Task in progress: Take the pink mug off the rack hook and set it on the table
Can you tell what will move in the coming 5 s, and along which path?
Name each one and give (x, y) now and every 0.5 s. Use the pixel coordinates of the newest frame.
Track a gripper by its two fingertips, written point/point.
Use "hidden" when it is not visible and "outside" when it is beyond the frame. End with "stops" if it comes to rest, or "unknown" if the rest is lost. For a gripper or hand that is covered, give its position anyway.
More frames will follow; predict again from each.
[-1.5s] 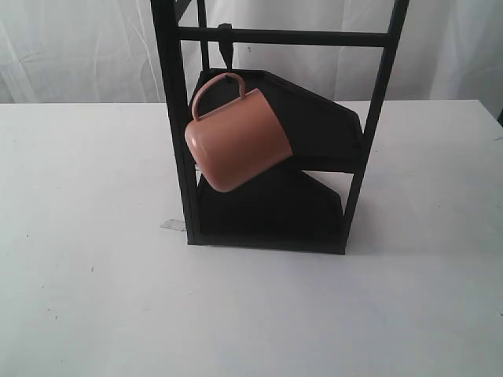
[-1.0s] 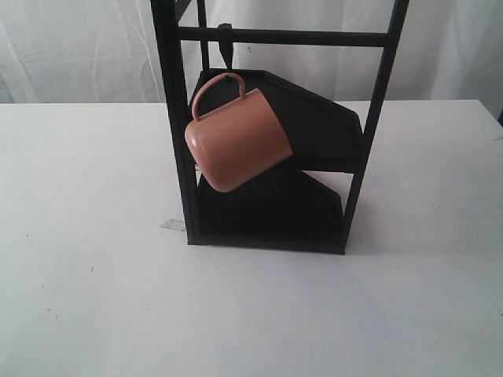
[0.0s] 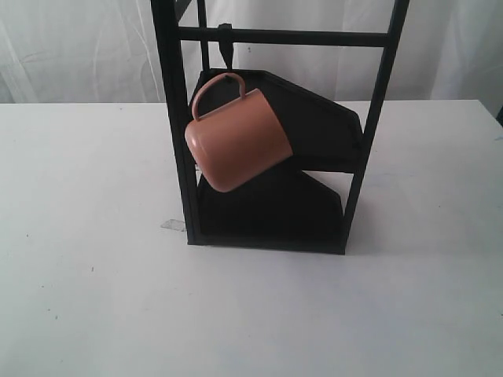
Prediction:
pink mug: (237, 136) (237, 136) (237, 136) (237, 136) (237, 136) (235, 136) (226, 138) (229, 139) (226, 139) (226, 139) (200, 141)
robot's right gripper: outside (342, 295)/(342, 295) (310, 263)/(310, 263) (291, 160)/(300, 147) (255, 152)/(297, 109) (220, 193)/(251, 143) (218, 195)/(245, 145) (220, 188)/(245, 147) (229, 174)/(240, 156) (234, 165)/(235, 163) (224, 158)/(225, 156)

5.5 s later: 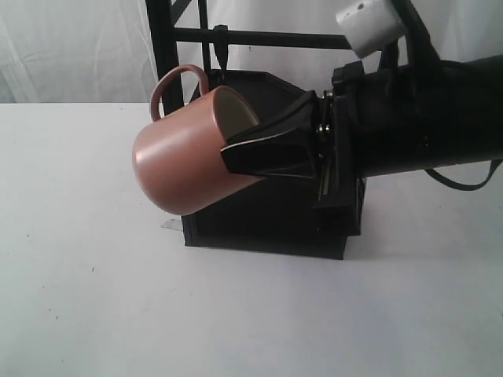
pink mug: (196, 145) (184, 245) (228, 252) (249, 257) (188, 266) (177, 304) (185, 282) (202, 284) (188, 275) (189, 280) (189, 280)
robot's right gripper: (223, 162)/(224, 160) (211, 258)/(212, 255) (283, 263)/(284, 260) (278, 262)/(278, 259) (169, 237)/(171, 234) (176, 293)/(177, 291) (157, 264)/(158, 262) (179, 289)/(180, 287) (166, 280)/(168, 278) (163, 290)/(171, 279) (219, 235)/(230, 220)

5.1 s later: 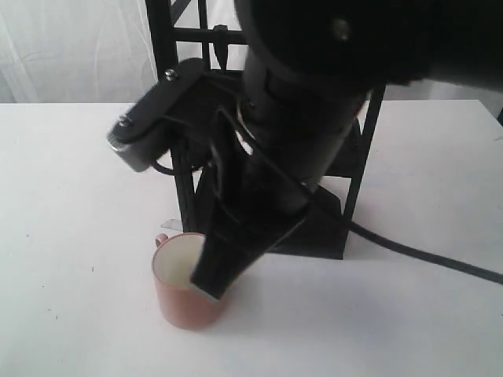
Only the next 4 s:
robot's right gripper: (246, 236)/(255, 222) (447, 237)/(447, 237) (473, 228)/(474, 228) outside outside outside outside stops

